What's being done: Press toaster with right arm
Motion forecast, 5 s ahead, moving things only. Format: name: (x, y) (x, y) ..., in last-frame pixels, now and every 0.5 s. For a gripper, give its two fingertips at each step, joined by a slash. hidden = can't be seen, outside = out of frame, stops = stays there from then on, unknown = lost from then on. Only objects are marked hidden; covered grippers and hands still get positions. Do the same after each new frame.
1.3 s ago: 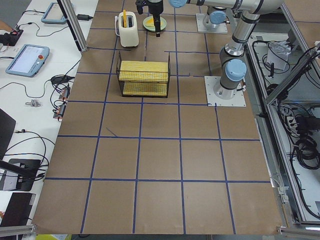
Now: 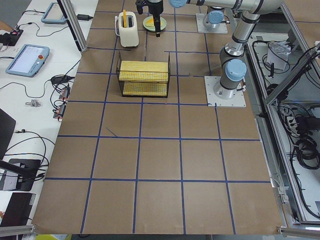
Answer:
left gripper: outside outside outside (129, 6)/(130, 6) (128, 9)/(129, 9) (127, 11)/(128, 11) (127, 13)/(128, 13) (126, 15)/(126, 15) (124, 14)/(125, 14) (123, 10)/(124, 10) outside

